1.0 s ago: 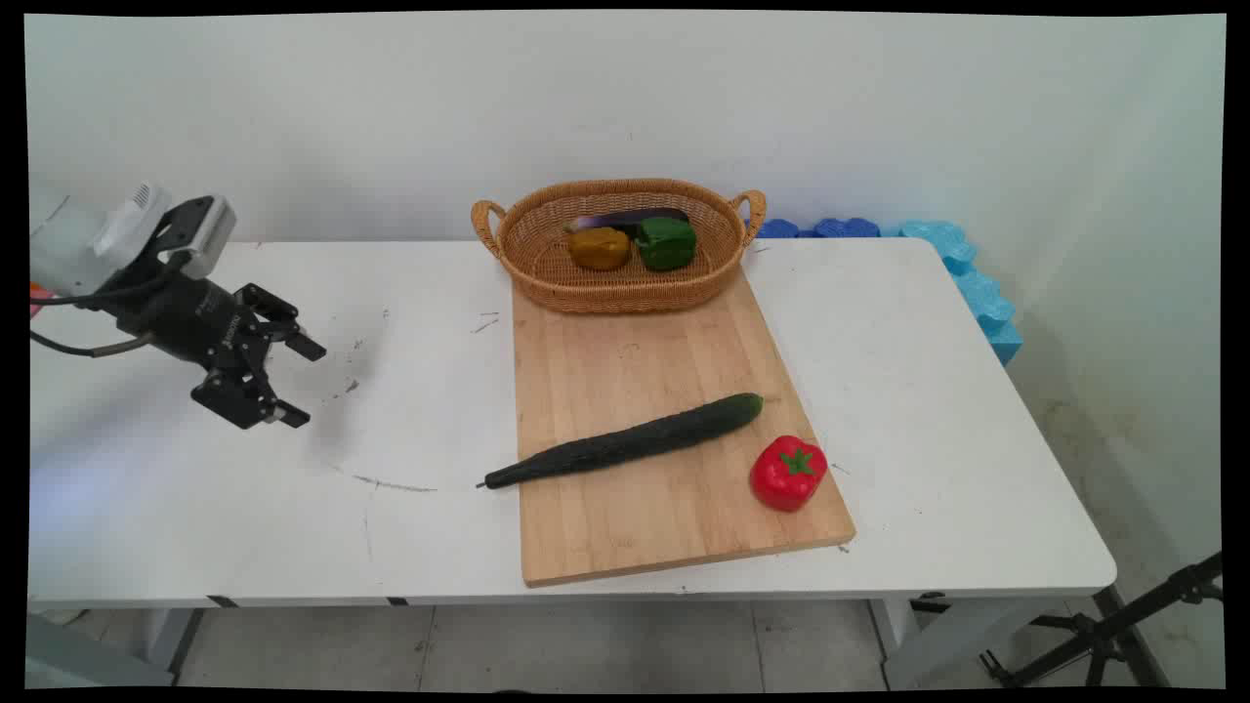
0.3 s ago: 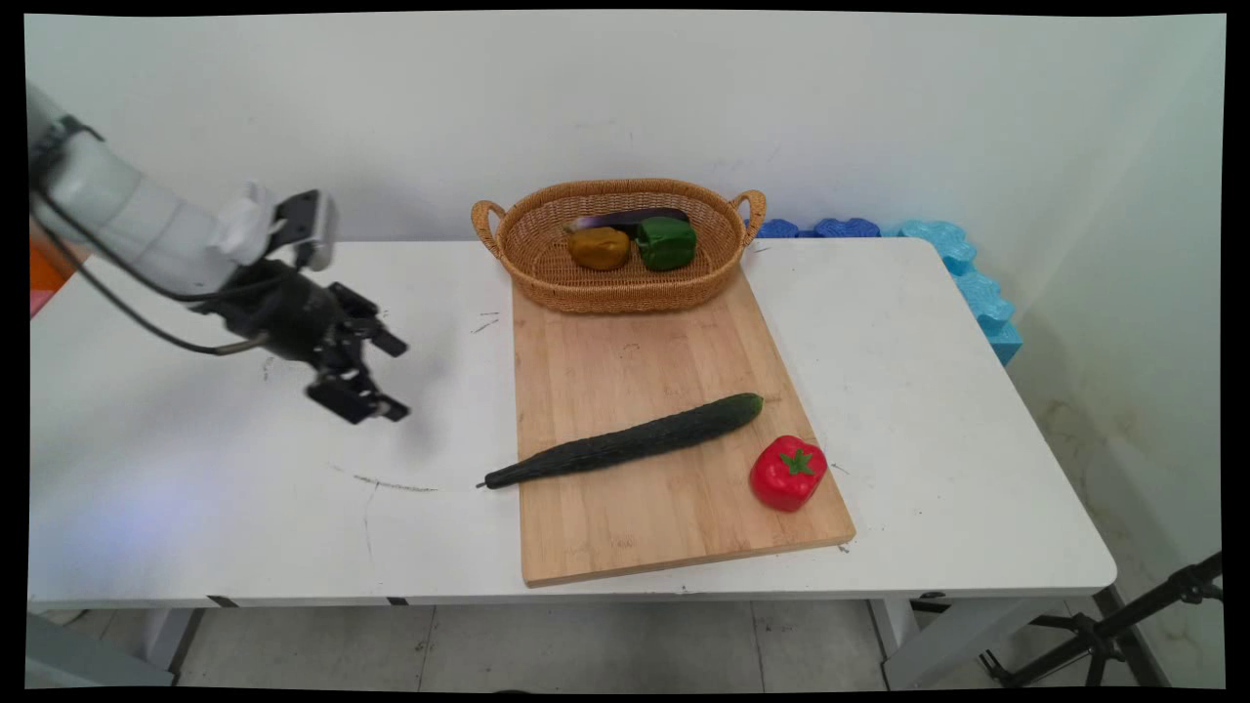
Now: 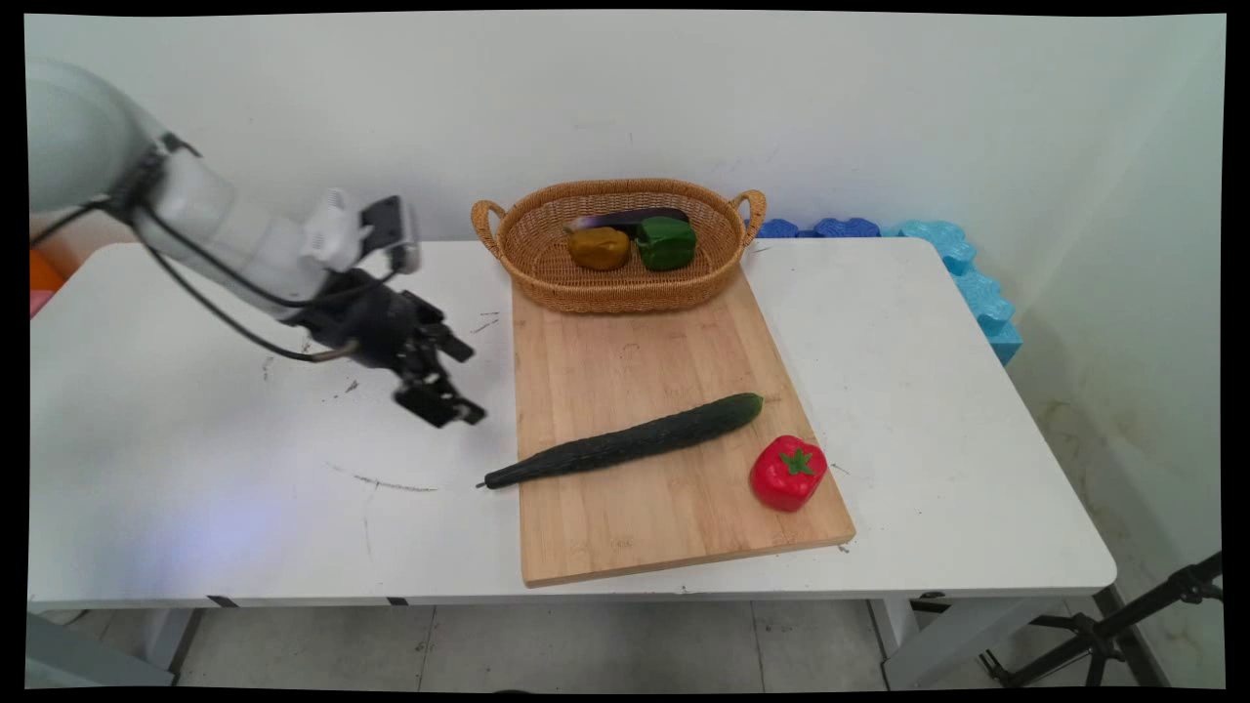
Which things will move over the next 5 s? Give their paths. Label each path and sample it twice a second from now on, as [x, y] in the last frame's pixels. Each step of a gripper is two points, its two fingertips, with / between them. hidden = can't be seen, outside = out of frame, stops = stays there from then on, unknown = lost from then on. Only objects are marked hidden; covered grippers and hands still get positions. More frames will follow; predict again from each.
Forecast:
dark green cucumber: [625, 443] [625, 443] [625, 443] [625, 443] [624, 440] [626, 415] [633, 367] [640, 320] [626, 260] [608, 220] [594, 209]
black robot gripper: [481, 416]/[471, 355] [581, 429]/[560, 368] [625, 448]/[613, 386] [647, 461]/[635, 401] [645, 454]/[641, 417] [643, 428]/[640, 398] [644, 380]/[642, 351] [644, 331]/[644, 304] [628, 272]/[631, 246] [609, 234]/[616, 209] [590, 222]/[600, 199]

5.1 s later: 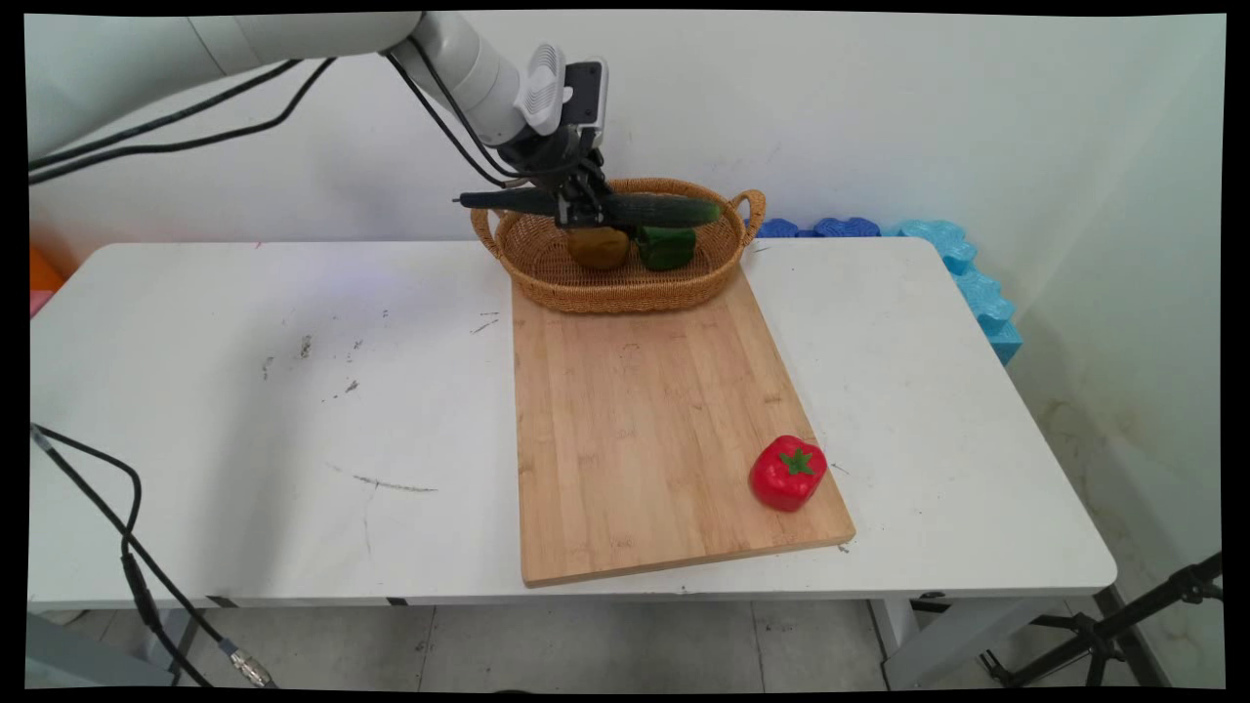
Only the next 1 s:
dark green cucumber: [592, 207] [594, 229] [600, 260]
black robot gripper: [588, 221]/[598, 197] [592, 242]/[602, 218] [592, 268]/[637, 234]

